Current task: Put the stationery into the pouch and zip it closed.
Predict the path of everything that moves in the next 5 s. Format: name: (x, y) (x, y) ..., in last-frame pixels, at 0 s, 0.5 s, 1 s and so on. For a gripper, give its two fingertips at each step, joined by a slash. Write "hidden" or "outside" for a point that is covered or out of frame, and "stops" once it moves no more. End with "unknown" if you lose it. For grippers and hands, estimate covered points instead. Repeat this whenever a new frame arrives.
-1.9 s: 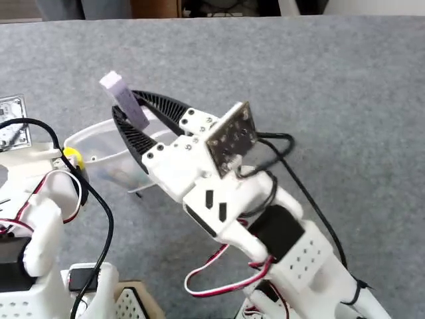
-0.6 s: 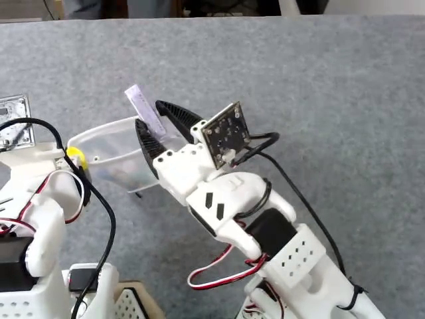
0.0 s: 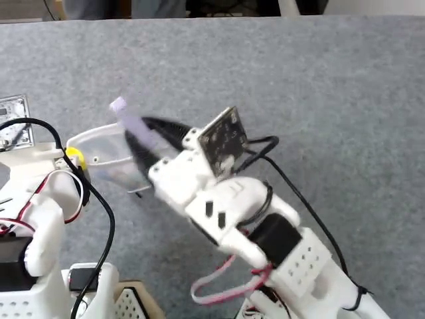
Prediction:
purple rectangular eraser: (133, 123) (131, 152) (135, 107) (132, 138) (142, 163) (139, 162) (137, 161) hidden hidden hidden hidden
translucent zipper pouch: (128, 154) (131, 152) (133, 157) (129, 161) (133, 167) (137, 167) (139, 167) (137, 165) (146, 168) (150, 169) (151, 169)
left gripper: (66, 156)/(70, 150) (68, 156)/(72, 150) (72, 158)/(76, 154) (65, 158)/(69, 155) (70, 158)/(74, 154) (74, 157)/(79, 154) (76, 157)/(81, 154) (74, 157)/(78, 154) (85, 156)/(90, 154) (91, 155)/(96, 153) (92, 154)/(97, 152)
right gripper: (127, 132)/(143, 119) (122, 159)/(136, 144) (129, 116)/(144, 100) (127, 148)/(139, 131) (133, 170)/(145, 153) (141, 173)/(153, 152) (161, 174)/(173, 152) (197, 174)/(211, 153) (186, 162)/(199, 142) (182, 161)/(195, 141) (200, 176)/(214, 157)

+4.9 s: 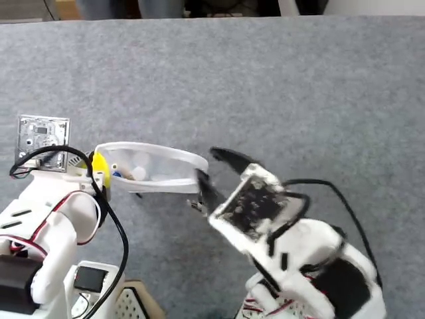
right gripper: (197, 170)/(211, 150) (210, 201)/(224, 184) (196, 197)/(210, 183) (195, 183)/(209, 169) (195, 168)/(209, 156) (195, 158)/(208, 146) (200, 165)/(213, 151) (206, 181)/(220, 166) (206, 191)/(217, 179) stops

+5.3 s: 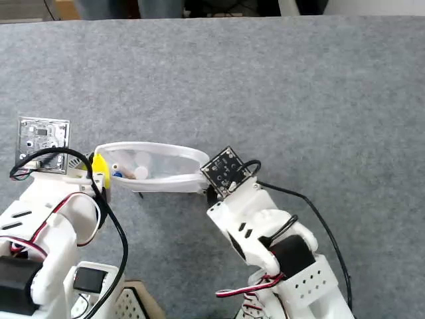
translucent zipper pouch: (153, 167) (151, 168) (152, 167) (152, 168) (152, 168) (152, 168) (152, 168) (150, 164) (153, 162) (188, 160) (183, 166)
left gripper: (92, 156)/(97, 154) (91, 156)/(96, 154) (92, 156)/(96, 154) (92, 156)/(97, 154) (92, 156)/(97, 154) (92, 156)/(97, 154) (92, 156)/(97, 154) (90, 155)/(94, 154) (92, 158)/(96, 156) (108, 167)/(122, 166) (92, 165)/(132, 168)
right gripper: (208, 190)/(217, 182) (205, 191)/(214, 182) (214, 185)/(224, 177) (216, 195)/(225, 185) (210, 199)/(223, 186) (194, 193)/(215, 176) (193, 193)/(211, 179) (199, 174)/(216, 165) (201, 153)/(216, 140) (201, 143)/(216, 128) (208, 149)/(223, 134)

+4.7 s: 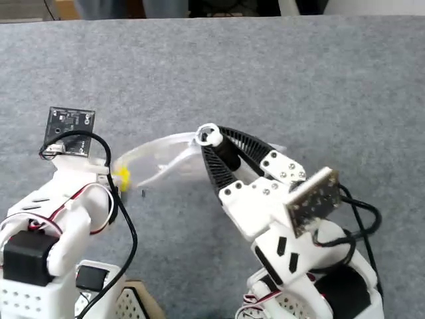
translucent zipper pouch: (189, 161) (179, 169) (183, 174) (193, 195) (194, 229) (210, 222) (198, 206) (203, 210) (218, 243) (200, 252) (183, 243)
left gripper: (106, 166)/(126, 166) (83, 164)/(136, 169) (60, 162)/(137, 170) (46, 153)/(124, 155) (55, 151)/(126, 147) (108, 181)/(172, 203) (110, 183)/(175, 204) (112, 177)/(176, 194) (146, 188)/(187, 241) (152, 196)/(168, 217) (140, 197)/(145, 203)
right gripper: (203, 142)/(217, 128) (212, 153)/(227, 138) (222, 158)/(237, 142) (235, 183)/(250, 165) (235, 217)/(249, 197) (200, 179)/(214, 159) (173, 153)/(186, 136) (173, 163)/(187, 146) (169, 203)/(180, 182) (168, 219)/(179, 196) (186, 203)/(199, 181)

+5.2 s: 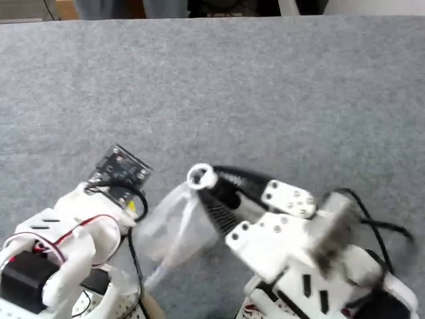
translucent zipper pouch: (176, 234) (187, 187) (203, 165) (216, 123) (231, 152) (206, 166) (222, 163) (224, 165) (224, 171) (228, 171) (228, 173)
left gripper: (130, 196)/(134, 201) (116, 189)/(120, 193) (115, 189)/(119, 193) (112, 186)/(118, 190) (115, 189)/(124, 194) (115, 190)/(124, 195) (108, 185)/(129, 193) (122, 174)/(171, 193) (136, 166)/(175, 201) (158, 155)/(192, 200) (174, 144)/(203, 197)
right gripper: (199, 188)/(212, 167) (218, 156)/(232, 135) (234, 116)/(250, 101) (258, 106)/(277, 90) (246, 156)/(267, 145) (193, 185)/(209, 169) (185, 165)/(199, 150) (186, 150)/(201, 134) (193, 161)/(207, 146) (190, 167)/(204, 151) (191, 174)/(204, 158)

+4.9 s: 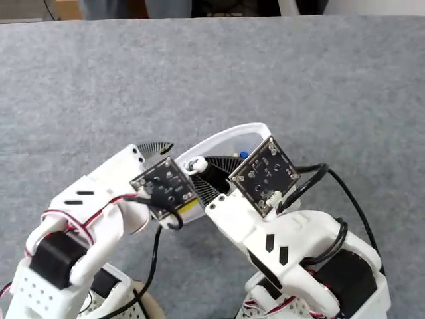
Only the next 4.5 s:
translucent zipper pouch: (228, 173) (228, 173) (229, 173) (235, 173) (234, 173) (234, 173) (231, 173) (226, 167) (220, 159) (215, 158)
left gripper: (173, 144)/(203, 197) (175, 143)/(204, 195) (178, 148)/(185, 154) (164, 149)/(189, 184) (167, 160)/(195, 208) (171, 153)/(202, 201) (194, 139)/(212, 191) (195, 142)/(211, 175) (196, 148)/(205, 160) (191, 154)/(198, 162)
right gripper: (191, 174)/(204, 158) (191, 174)/(204, 158) (193, 171)/(207, 156) (199, 178)/(213, 161) (199, 183)/(213, 165) (199, 183)/(213, 165) (199, 183)/(213, 165) (199, 183)/(213, 165) (199, 182)/(213, 165) (203, 176)/(217, 159)

